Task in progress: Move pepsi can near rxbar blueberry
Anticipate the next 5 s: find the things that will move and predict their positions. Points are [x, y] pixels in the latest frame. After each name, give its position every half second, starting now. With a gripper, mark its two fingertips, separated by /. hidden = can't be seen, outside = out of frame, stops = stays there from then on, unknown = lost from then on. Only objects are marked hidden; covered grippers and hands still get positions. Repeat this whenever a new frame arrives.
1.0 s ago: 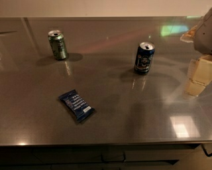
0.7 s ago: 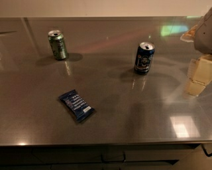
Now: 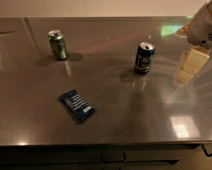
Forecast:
blue pepsi can: [144, 58] [144, 58] [144, 58] [144, 58] [144, 58] [144, 58] [144, 58] [142, 58] [138, 57] [126, 64] [115, 71]
robot gripper with beige fingers: [178, 85]/[176, 35] [169, 76]/[173, 31] [162, 69]/[169, 30] [152, 68]/[161, 32] [146, 67]/[155, 34] [142, 67]/[150, 38] [140, 63]/[147, 43] [139, 59]/[144, 45] [135, 58]/[140, 43] [124, 66]/[127, 49] [113, 73]/[115, 55]

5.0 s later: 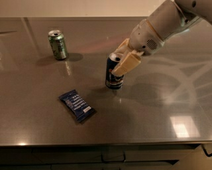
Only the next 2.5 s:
blue pepsi can: [115, 71] [109, 75] [105, 79] [102, 81] [100, 82] [98, 84]
robot gripper with beige fingers: [113, 73]/[115, 55] [107, 78]/[108, 58] [102, 82]/[103, 62] [100, 84]/[100, 64] [98, 86]/[97, 65] [96, 87]/[96, 66]

